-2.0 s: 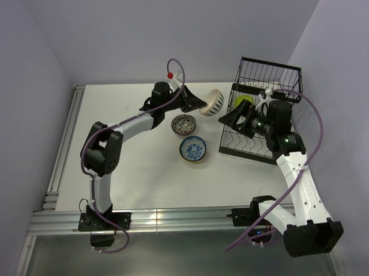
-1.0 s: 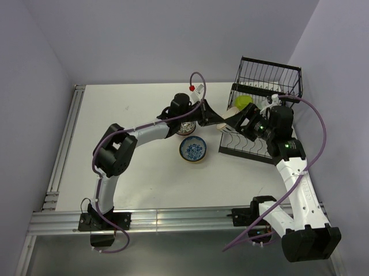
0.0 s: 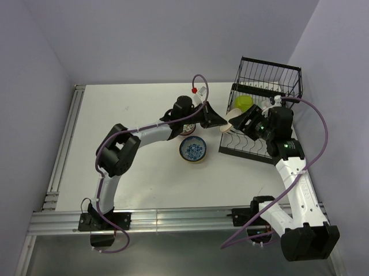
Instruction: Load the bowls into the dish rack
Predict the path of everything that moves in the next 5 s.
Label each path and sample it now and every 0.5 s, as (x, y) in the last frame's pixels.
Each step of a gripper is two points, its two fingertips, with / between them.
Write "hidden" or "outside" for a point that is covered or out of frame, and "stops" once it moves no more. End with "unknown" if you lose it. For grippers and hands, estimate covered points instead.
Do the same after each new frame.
white bowl with dark stripes: (232, 121) (239, 121) (243, 123) (242, 129) (242, 133) (239, 135) (237, 134) stops
robot's left gripper: (227, 123)/(227, 123) (225, 123)/(229, 121) (219, 123)/(225, 119) (209, 114)/(216, 111) (196, 103)/(203, 103) (179, 102)/(187, 101) (174, 103)/(182, 103) (169, 104)/(178, 104) (163, 109)/(174, 111) (156, 110)/(168, 115) (172, 125)/(172, 136)
robot's right gripper: (230, 120)/(239, 127) (237, 120)/(247, 127) (240, 123)/(251, 128) (240, 129)/(252, 132) (236, 134)/(249, 135) (233, 136)/(246, 136) (231, 136)/(243, 135) (228, 135)/(241, 134) (226, 136)/(245, 134) (227, 129)/(247, 126) (232, 128)/(250, 125)

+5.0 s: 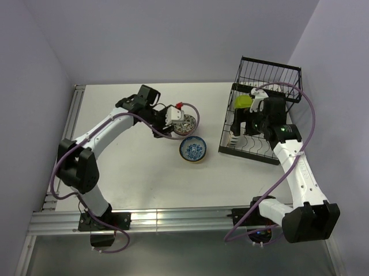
pink bowl with black floral interior: (184, 125) (184, 125) (184, 125) (185, 124) (186, 116) (202, 113) (219, 114) (230, 119) (233, 120) stops
robot's left gripper: (171, 124)/(171, 136) (180, 132)/(177, 141) (184, 131)/(182, 138) (183, 134)/(183, 134) (185, 130)/(185, 130) (198, 121)/(198, 121) (222, 125)/(222, 125) (228, 131)/(228, 131) (233, 130)/(233, 130) (234, 131)/(234, 131) (235, 129)/(236, 132)
robot's right gripper: (232, 128)/(250, 125) (231, 126)/(249, 125) (231, 126)/(249, 126) (229, 127)/(247, 127) (227, 122)/(245, 124) (226, 112)/(239, 118) (232, 119)/(242, 125) (231, 122)/(240, 130) (231, 120)/(239, 130) (233, 121)/(239, 128) (234, 120)/(241, 127)

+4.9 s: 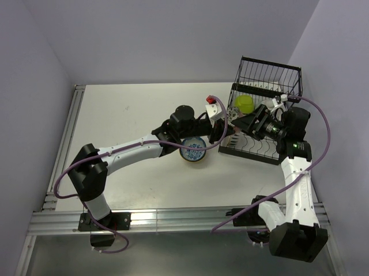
pink bowl with black floral interior: (234, 120) (247, 124) (257, 131) (256, 138) (252, 138) (248, 137) (245, 136) stops
robot's left gripper: (234, 130)/(235, 132) (233, 127)/(237, 139) (213, 114)/(220, 129) (191, 106)/(200, 116) (188, 107)/(197, 117) (187, 108)/(196, 116) (186, 109)/(195, 118) (179, 117)/(185, 129) (175, 121)/(171, 135) (179, 130)/(172, 142) (182, 133)/(176, 140)
robot's right gripper: (233, 121)/(240, 127) (244, 122)/(253, 128) (257, 132)/(268, 136) (249, 138)/(262, 141) (247, 137)/(260, 139) (242, 137)/(255, 138) (239, 136)/(252, 138) (239, 135)/(255, 137) (243, 128)/(260, 130) (243, 129)/(260, 132) (246, 127)/(264, 129)

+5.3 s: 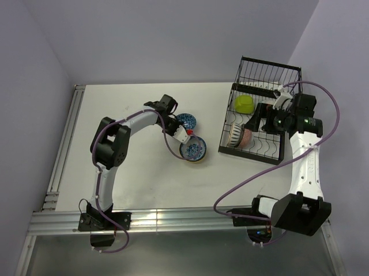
red-and-white bowl with blue geometric interior: (184, 123) (174, 120) (188, 115) (210, 112) (225, 124) (235, 128) (236, 128) (237, 127) (238, 127) (251, 133) (263, 140)
robot's left gripper: (180, 133)/(179, 135) (172, 134)/(171, 136) (177, 110)/(178, 112) (214, 123)/(215, 125) (229, 138)/(230, 140) (235, 141)/(236, 143) (237, 139)/(238, 141) (237, 139)/(237, 140) (234, 133)/(238, 142) (223, 124)/(232, 142) (206, 115)/(216, 130)
robot's right gripper: (245, 126)/(262, 128) (241, 126)/(256, 130) (240, 123)/(254, 128) (239, 122)/(251, 129) (236, 124)/(247, 131) (230, 127)/(240, 134) (229, 127)/(239, 134) (230, 127)/(238, 133) (233, 127)/(243, 132) (250, 132)/(261, 136) (259, 139)/(272, 142)

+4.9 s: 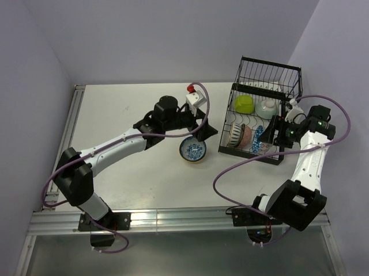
red-and-white bowl with blue geometric interior: (262, 140) (264, 140) (264, 140) (260, 139) (256, 138) (254, 138) stops
robot's left gripper: (207, 116)/(218, 131) (197, 112)/(208, 125) (196, 112)/(208, 125) (196, 112)/(208, 125) (196, 113)/(208, 126) (195, 115)/(207, 128) (184, 123)/(195, 138) (187, 133)/(189, 150) (196, 131)/(192, 145) (196, 135)/(194, 144) (196, 137)/(195, 141)
robot's right gripper: (258, 139)/(271, 142) (261, 138)/(275, 140) (257, 141)/(271, 143) (253, 140)/(266, 142) (251, 138)/(264, 140) (249, 138)/(261, 140) (248, 138)/(264, 140) (248, 137)/(266, 139) stops

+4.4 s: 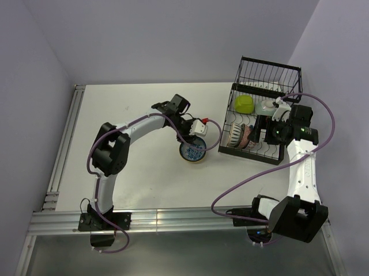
blue-and-white floral bowl: (193, 148) (192, 148) (192, 148) (193, 148) (195, 144) (199, 139) (202, 137) (203, 136) (203, 136) (202, 132) (202, 133)
robot's left gripper: (196, 135)/(194, 144) (196, 137)/(195, 142) (196, 138)/(196, 138) (196, 136)/(196, 136) (196, 134)/(196, 134) (199, 125)/(199, 125) (200, 123)/(200, 123) (201, 122)/(201, 122) (200, 122)/(200, 122) (199, 119)/(199, 119) (200, 118)/(200, 118)
robot's right gripper: (249, 137)/(266, 139) (249, 137)/(266, 139) (249, 137)/(266, 139) (248, 136)/(266, 138) (247, 135)/(264, 137) (237, 130)/(252, 133) (222, 131)/(231, 135) (215, 134)/(221, 139) (211, 134)/(215, 138) (207, 134)/(211, 138) (204, 132)/(207, 136)

